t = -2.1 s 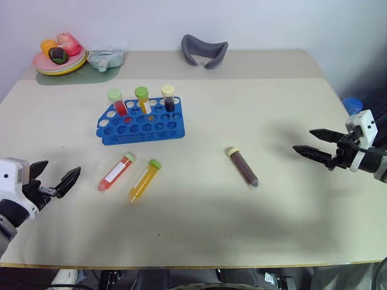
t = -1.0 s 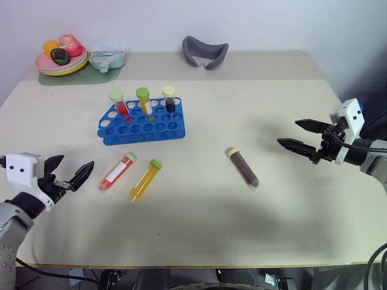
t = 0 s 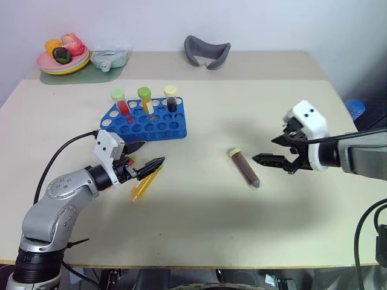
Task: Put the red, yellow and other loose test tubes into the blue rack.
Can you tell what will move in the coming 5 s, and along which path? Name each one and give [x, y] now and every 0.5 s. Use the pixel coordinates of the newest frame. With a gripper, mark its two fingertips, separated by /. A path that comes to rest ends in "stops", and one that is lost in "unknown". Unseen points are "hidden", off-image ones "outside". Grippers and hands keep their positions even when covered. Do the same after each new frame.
dark brown test tube with cream cap: [243, 167] [243, 167] [243, 167] [242, 169] [230, 159] [184, 115] [157, 104] [161, 106] [161, 106] [163, 105] [167, 106]
left gripper: [146, 141]/[165, 157] [156, 149]/[173, 167] [163, 157]/[179, 178] [167, 162]/[183, 185] [158, 158]/[176, 179] [115, 143]/[139, 153] [91, 136]/[119, 140] [91, 139]/[119, 143] [98, 139]/[125, 145] [112, 142]/[136, 151] [114, 143]/[138, 152]
right gripper: [252, 158]/[271, 141] [241, 159]/[261, 145] [232, 163]/[253, 151] [230, 162]/[244, 155] [219, 153]/[232, 145] [172, 113]/[186, 104] [144, 99]/[160, 93] [149, 101]/[165, 95] [149, 100]/[165, 94] [151, 98]/[167, 93] [156, 97]/[172, 93]

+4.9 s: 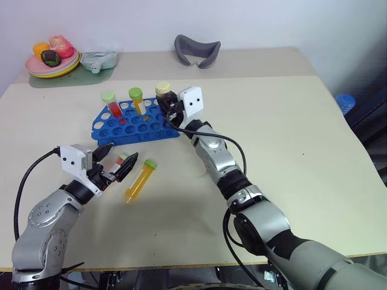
dark brown test tube with cream cap: [167, 105] [167, 109] [168, 116] [170, 116] [170, 116] [171, 116] [174, 117] [174, 117] [174, 117] [178, 117] [178, 117]
yellow test tube with green cap: [141, 180] [141, 180] [141, 180] [141, 180] [141, 180] [142, 180] [145, 180] [146, 180] [144, 168] [134, 125] [143, 107]
red test tube with pale green cap: [112, 173] [112, 173] [112, 173] [112, 173] [112, 173] [112, 173] hidden hidden hidden [121, 170] [121, 170]
left gripper: [114, 143]/[138, 152] [114, 144]/[138, 153] [113, 144]/[138, 154] [113, 147]/[138, 158] [130, 159]/[152, 170] [133, 168]/[155, 182] [138, 170]/[161, 183] [142, 172]/[156, 179] [143, 161]/[155, 166] [126, 118]/[143, 121] [134, 97]/[151, 98]
right gripper: [156, 96]/[172, 92] [157, 102]/[172, 97] [154, 105]/[179, 96] [173, 111]/[194, 93] [216, 180]/[220, 149] [220, 187]/[222, 155] [221, 191]/[223, 158] [220, 191]/[223, 158] [220, 191]/[223, 158] [216, 186]/[221, 155] [204, 170]/[216, 143]

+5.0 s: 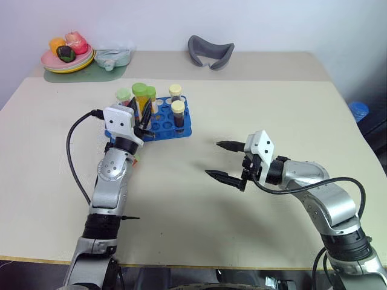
yellow test tube with green cap: [143, 107] [152, 109] [153, 120] [153, 120] [151, 120] stops
red test tube with pale green cap: [121, 170] [121, 170] [121, 170] [121, 170] [121, 170] [118, 172] [115, 170] [97, 111] [115, 106] [115, 114] [118, 114]
left gripper: [134, 97]/[151, 98] [145, 100]/[160, 101] [144, 101]/[167, 107] [111, 94]/[145, 106] [92, 143]/[119, 155] [111, 159]/[131, 173] [112, 162]/[124, 169] [89, 102]/[108, 108] [106, 98]/[123, 98] [106, 106]/[122, 107] [108, 107]/[124, 108]
right gripper: [204, 170]/[216, 143] [204, 170]/[217, 144] [204, 170]/[217, 144] [204, 172]/[216, 144] [215, 180]/[222, 150] [212, 192]/[218, 161] [209, 194]/[216, 162] [206, 193]/[213, 159] [197, 189]/[203, 157] [198, 185]/[206, 155] [198, 185]/[206, 155]

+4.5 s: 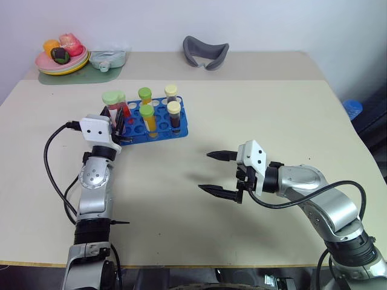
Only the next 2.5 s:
red test tube with pale green cap: [115, 114] [118, 114] [120, 115] [122, 119] stops
left gripper: [106, 106]/[122, 107] [108, 107]/[124, 108] [111, 109]/[127, 109] [109, 113]/[130, 114] [86, 129]/[116, 135] [61, 152]/[91, 161]
right gripper: [198, 185]/[206, 155] [198, 185]/[206, 155] [198, 185]/[206, 155] [200, 185]/[209, 155] [228, 174]/[240, 149] [264, 159]/[281, 141]

